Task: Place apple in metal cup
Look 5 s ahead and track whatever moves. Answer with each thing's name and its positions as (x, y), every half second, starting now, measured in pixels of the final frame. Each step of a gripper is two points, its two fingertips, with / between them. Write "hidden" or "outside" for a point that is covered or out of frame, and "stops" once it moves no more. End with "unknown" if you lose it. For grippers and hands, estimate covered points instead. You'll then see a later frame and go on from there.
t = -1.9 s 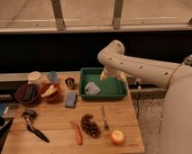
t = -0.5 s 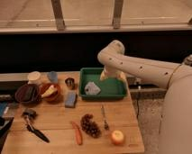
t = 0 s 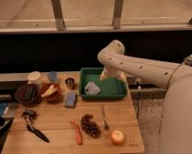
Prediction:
robot's right gripper: (103, 80)/(122, 81) (102, 83)/(122, 83) (101, 95)/(121, 94) (106, 107)/(127, 106) (106, 108)/(127, 108) (107, 111)/(128, 111) (109, 119)/(130, 119) (109, 126)/(130, 127) (110, 130)/(132, 131) (110, 132)/(132, 134) (110, 134)/(132, 136)

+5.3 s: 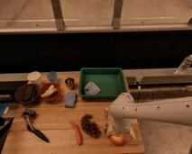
red-yellow apple: (118, 138) (118, 138) (120, 137) (122, 129) (123, 113) (120, 98) (112, 83) (113, 82) (111, 82) (101, 78) (91, 75)
metal fork: (106, 122) (108, 123) (110, 123) stops
robot's right gripper: (110, 135)/(132, 138) (114, 137)/(125, 139) (119, 136)/(121, 137) (124, 131)/(125, 131) (126, 122)/(127, 123) (121, 95)/(122, 95) (111, 82)/(112, 82) (112, 83)/(113, 83) (113, 85)/(114, 85) (102, 80)/(103, 80) (91, 76)/(93, 76)

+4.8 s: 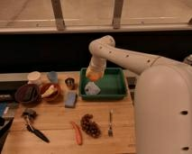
red-yellow apple: (94, 76) (86, 74) (87, 74) (84, 75) (80, 77) (76, 78) (71, 78) (69, 78) (67, 78) (68, 79) (69, 79)
robot's right gripper: (94, 77)/(95, 77) (86, 76)/(88, 76) (87, 76)/(88, 76) (89, 78)/(91, 78) (81, 79)/(82, 79) (76, 79)/(77, 79) (72, 79)/(73, 79) (69, 79)/(71, 79) (62, 81)/(73, 79) (60, 79)/(75, 76) (60, 79)/(75, 76)

